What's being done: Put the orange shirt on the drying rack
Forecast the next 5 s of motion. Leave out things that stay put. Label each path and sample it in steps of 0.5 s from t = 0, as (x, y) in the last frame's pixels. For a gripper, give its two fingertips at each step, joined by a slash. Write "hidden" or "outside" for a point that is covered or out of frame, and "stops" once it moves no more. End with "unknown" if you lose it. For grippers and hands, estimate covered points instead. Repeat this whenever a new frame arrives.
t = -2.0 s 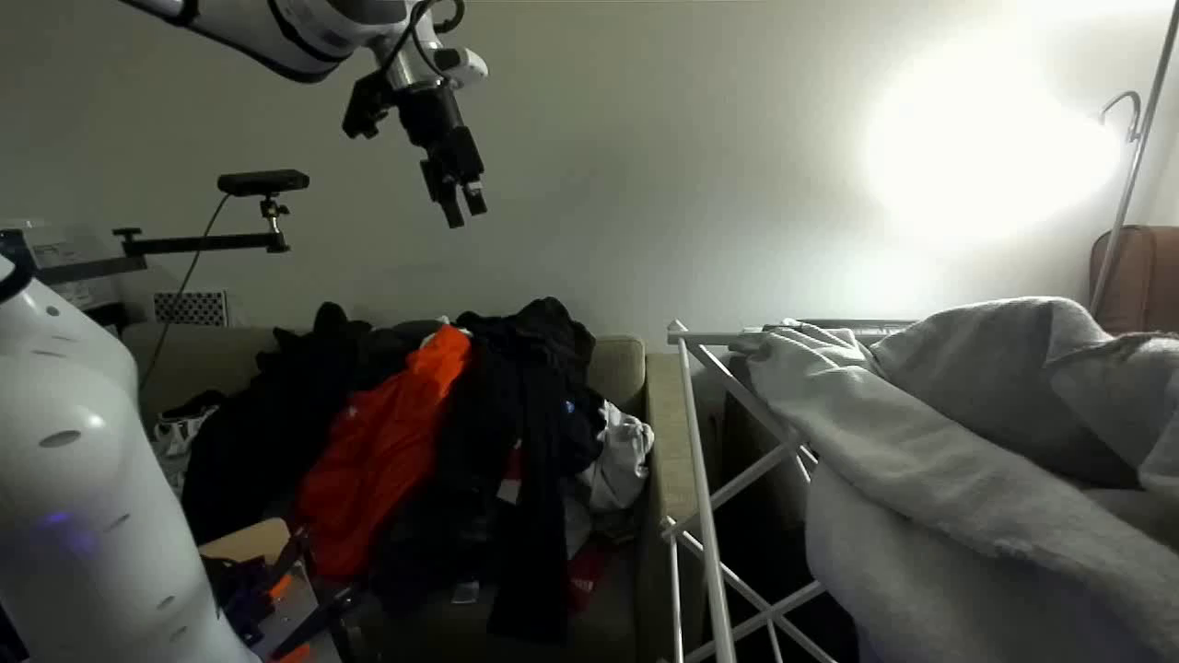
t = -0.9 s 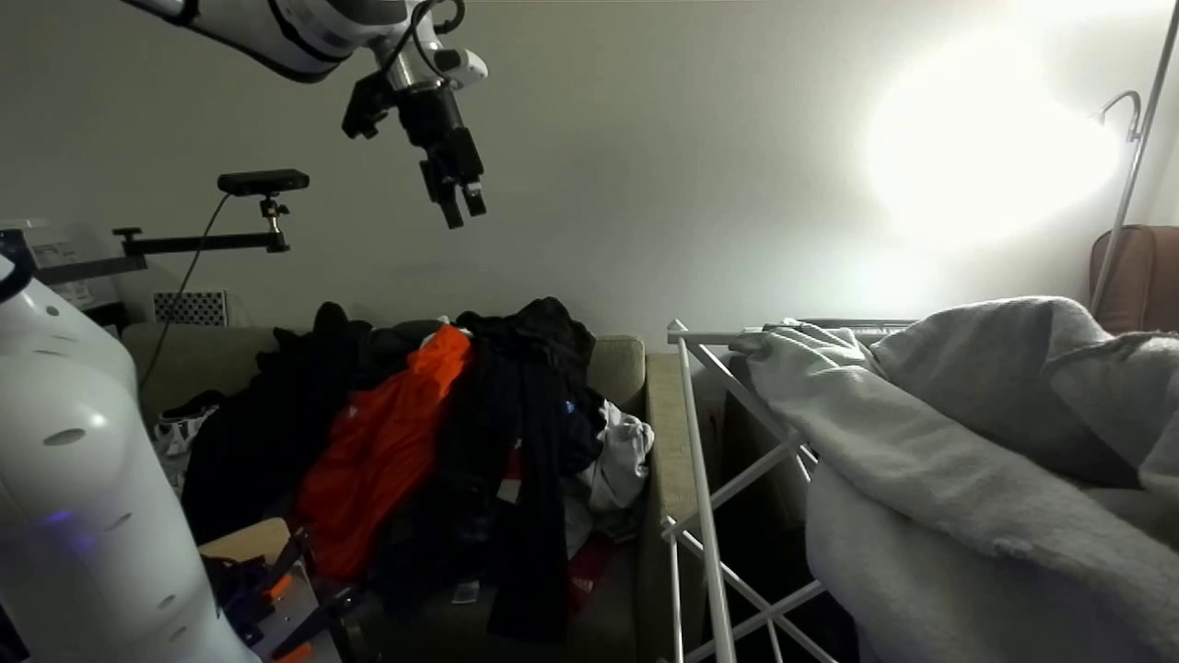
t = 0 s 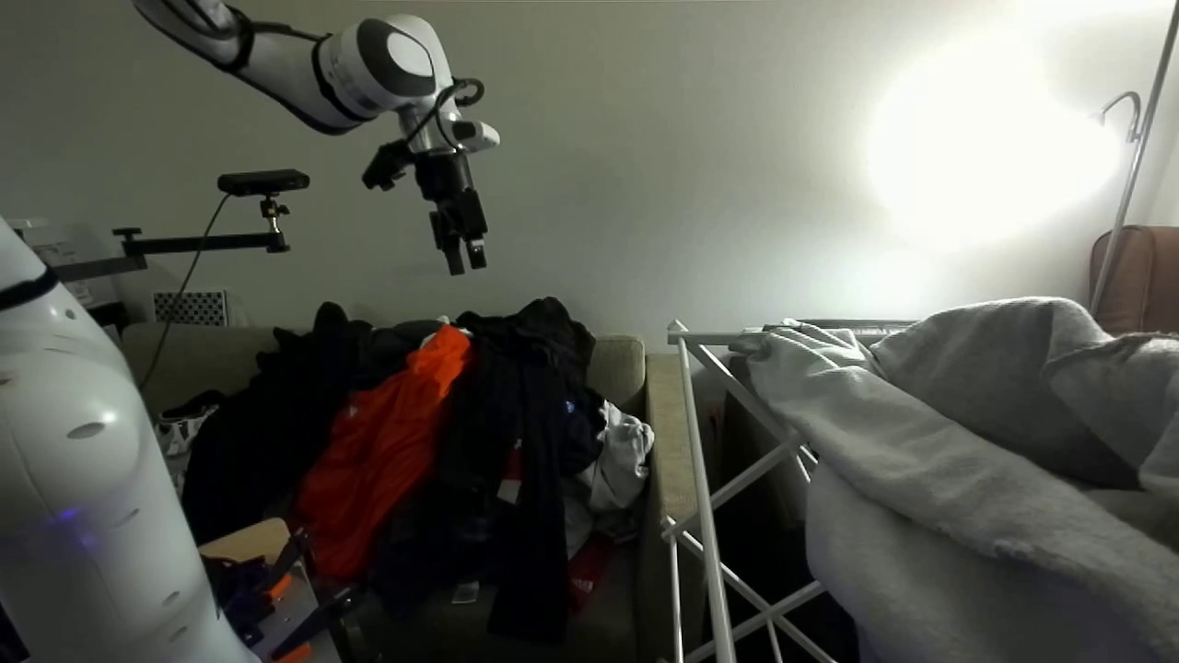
gripper: (479, 268)/(461, 274) (500, 295)/(479, 298) (524, 313)/(501, 316) (535, 324)/(508, 328) (525, 324)/(493, 329) (526, 323)/(493, 327) (526, 322)/(493, 327) (526, 322)/(493, 327) (520, 329)/(487, 333) (508, 334)/(473, 336) (493, 339)/(456, 337)

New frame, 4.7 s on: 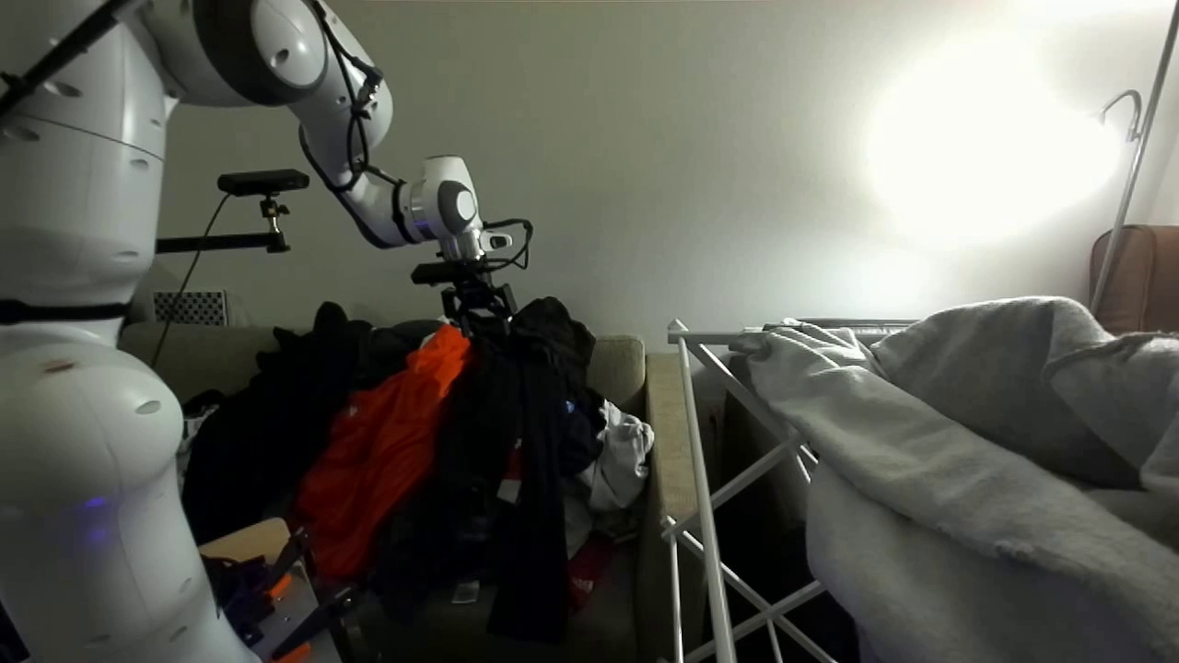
orange shirt: (437, 372) (437, 372) (437, 372) (437, 372) (437, 374) (437, 375) (437, 376) (441, 374) (449, 372) (457, 369) (468, 365)
gripper: (505, 335)/(469, 336) (487, 340)/(450, 336) (470, 340)/(431, 338) (459, 349)/(419, 347) (458, 353)/(418, 353) (459, 358)/(419, 358) (456, 365)/(424, 364) (452, 370)/(439, 370) (468, 364)/(466, 364) (485, 345)/(483, 345) (495, 328)/(492, 328)

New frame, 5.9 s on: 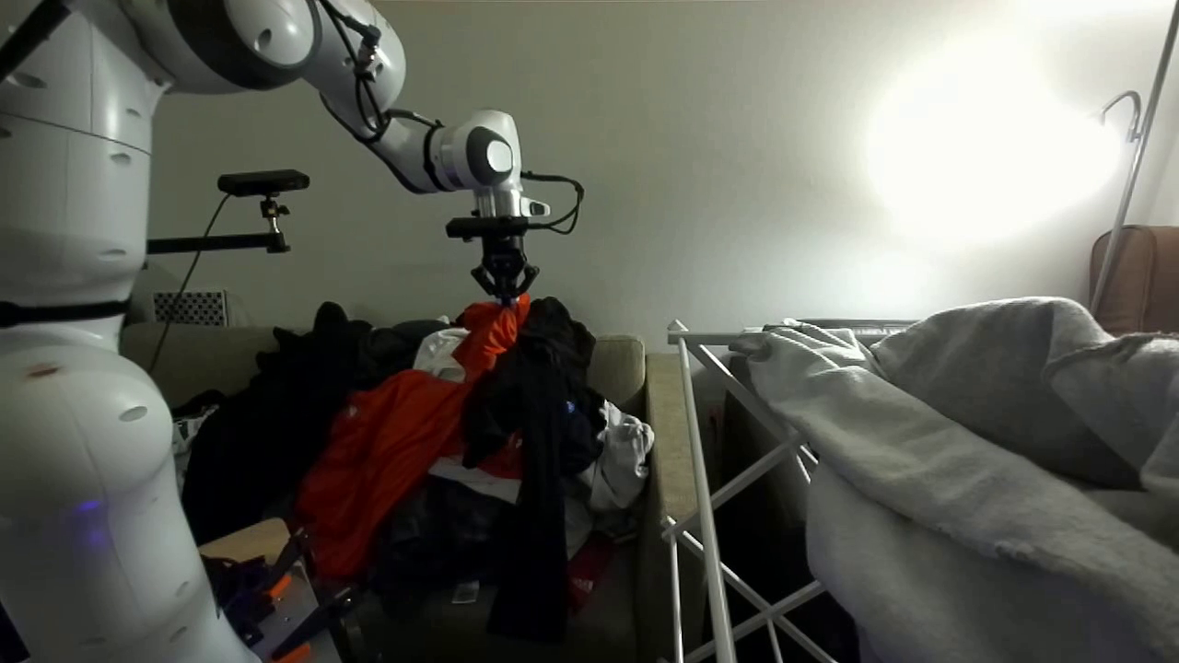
orange shirt: (488, 359) (500, 366) (477, 359) (444, 361) (434, 367) (442, 371) (461, 375) (489, 381) (509, 387) (509, 388) (531, 390)
gripper: (511, 317)/(508, 317) (511, 301)/(509, 301) (476, 288)/(474, 288) (435, 288)/(434, 288) (424, 299)/(422, 299) (433, 306)/(432, 306) (458, 316)/(457, 316) (496, 322)/(494, 322) (513, 330)/(512, 330) (513, 330)/(512, 330) (531, 329)/(530, 329)

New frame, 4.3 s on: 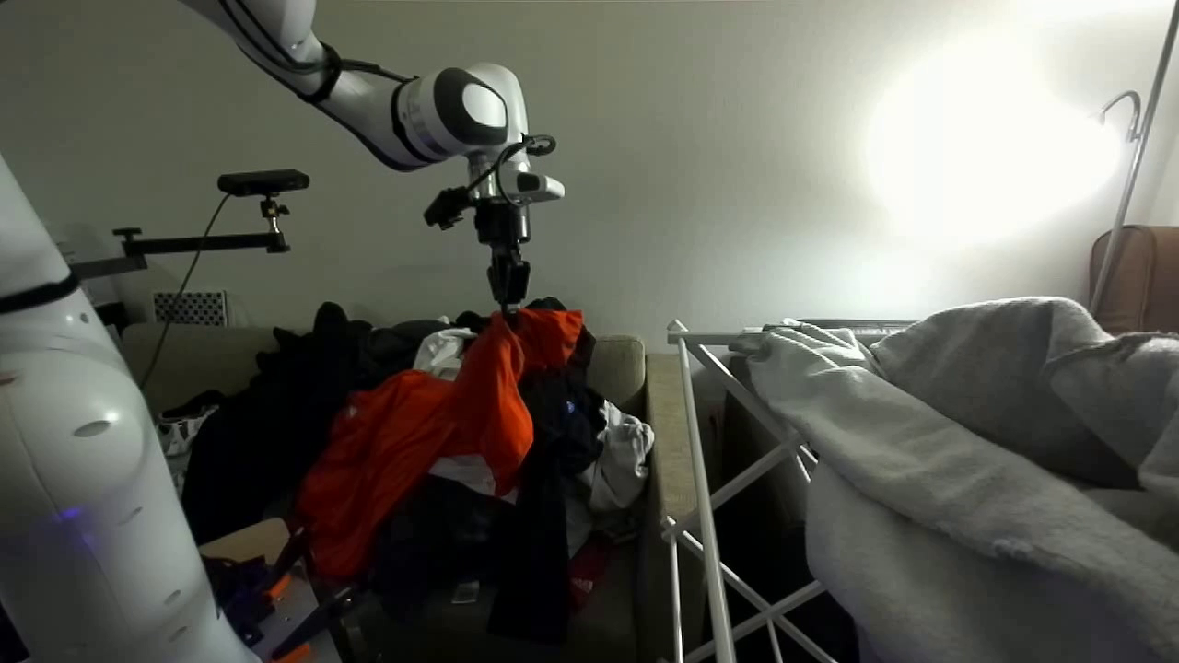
orange shirt: (509, 387) (511, 389) (553, 390) (591, 394) (663, 409) (664, 360) (682, 344) (699, 329) (718, 316) (751, 322) (791, 320)
gripper: (513, 330)/(512, 330) (514, 331)/(514, 331) (561, 328)/(560, 328) (613, 318)/(612, 317) (655, 283)/(655, 283) (690, 258)/(689, 258) (718, 245)/(717, 245) (747, 233)/(746, 233) (775, 228)/(774, 228) (815, 226)/(814, 226) (880, 214)/(879, 214)

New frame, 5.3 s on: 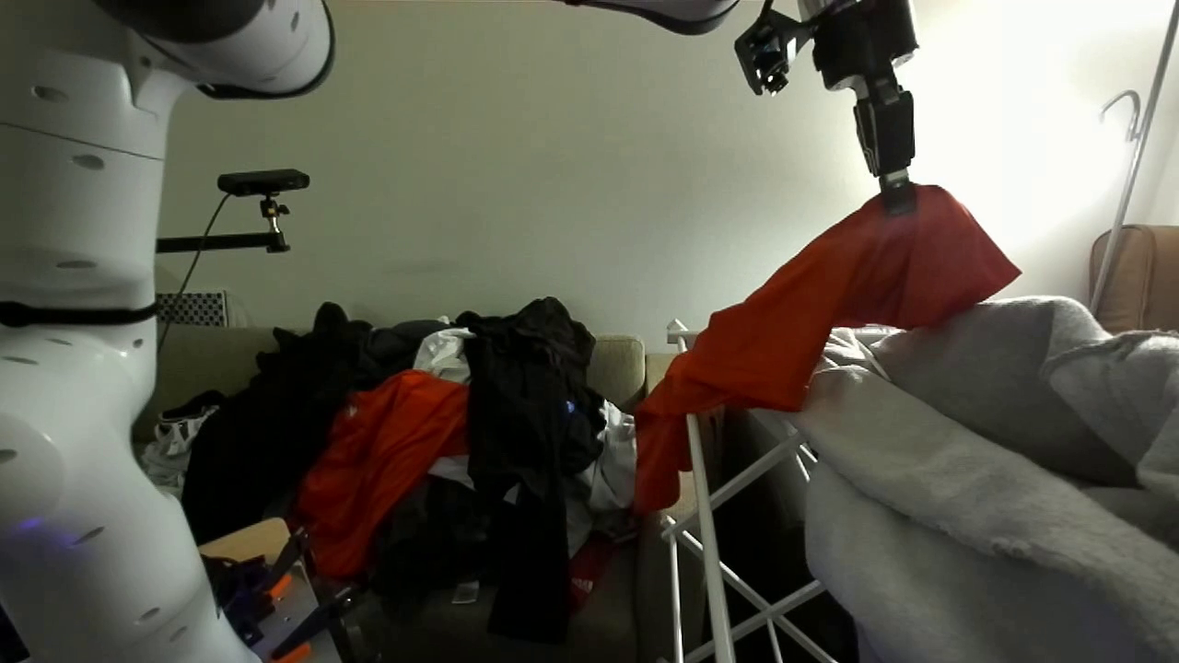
orange shirt: (811, 319) (801, 326) (790, 334) (780, 342) (759, 357) stops
gripper: (903, 215)/(902, 215) (921, 214)/(919, 214) (906, 214)/(905, 213) (860, 237)/(854, 234) (804, 261)/(785, 251) (718, 262)/(691, 253) (647, 270)/(618, 263) (583, 273)/(552, 268) (510, 284)/(479, 281) (485, 296)/(457, 294) (491, 306)/(464, 303)

